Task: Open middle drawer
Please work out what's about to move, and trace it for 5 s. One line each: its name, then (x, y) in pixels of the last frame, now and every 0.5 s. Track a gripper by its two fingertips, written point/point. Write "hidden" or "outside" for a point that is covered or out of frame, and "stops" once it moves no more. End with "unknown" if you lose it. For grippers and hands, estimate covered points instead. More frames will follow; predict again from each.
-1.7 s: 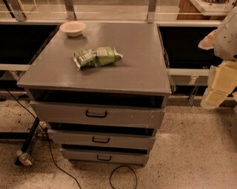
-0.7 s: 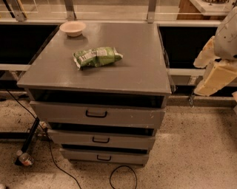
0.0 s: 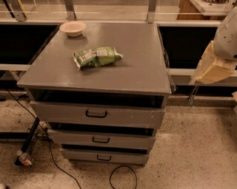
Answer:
robot gripper with yellow fingers: (194, 81)/(193, 78) (194, 100)/(193, 97) (194, 120)/(193, 117) (193, 138)/(193, 135) (192, 144)/(192, 141) (189, 148)/(188, 145) (176, 159)/(176, 156) (167, 166)/(166, 163) (165, 163)/(165, 160) (163, 158)/(163, 155) (160, 153)/(161, 150)

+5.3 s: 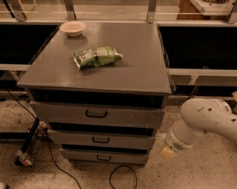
robot gripper with yellow fingers: (160, 154)/(160, 151) (155, 156)/(155, 154) (148, 156)/(149, 153) (143, 154)/(144, 152) (143, 155)/(143, 153) (137, 158)/(138, 156) (135, 159)/(136, 157) (135, 156)/(136, 154) (136, 149)/(137, 148) (131, 148)/(132, 146) (130, 147)/(131, 145)

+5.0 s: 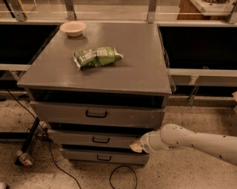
robot gripper with yellow fingers: (130, 147)/(131, 145) (129, 150)/(134, 142) (124, 158)/(143, 134) (120, 154)/(140, 131) (118, 155)/(137, 132) (119, 158)/(138, 134) (123, 163)/(141, 138) (121, 161)/(140, 136) (117, 156)/(136, 132) stops

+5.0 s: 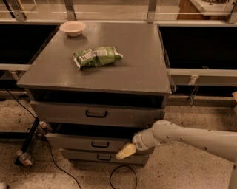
grey drawer with black handle: (101, 140) (101, 140) (100, 141) (100, 142) (100, 144) (100, 145) (100, 145) (99, 146) (99, 148) (98, 150) (98, 153)
robot gripper with yellow fingers: (117, 158)/(135, 133) (121, 162)/(138, 136) (125, 166)/(140, 140) (121, 168)/(136, 140) (126, 174)/(140, 145) (125, 175)/(138, 146) (124, 176)/(137, 146) (126, 182)/(137, 149) (130, 187)/(140, 154) (135, 188)/(143, 158) (140, 188)/(146, 163)

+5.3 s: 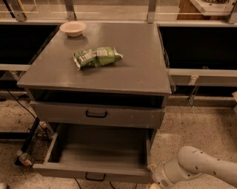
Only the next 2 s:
grey drawer with black handle: (97, 155) (97, 155) (97, 155) (97, 157) (96, 159)
robot gripper with yellow fingers: (144, 188)/(148, 167) (140, 188)/(144, 168) (140, 188)/(143, 169) (141, 188)/(145, 172) (146, 188)/(148, 178)

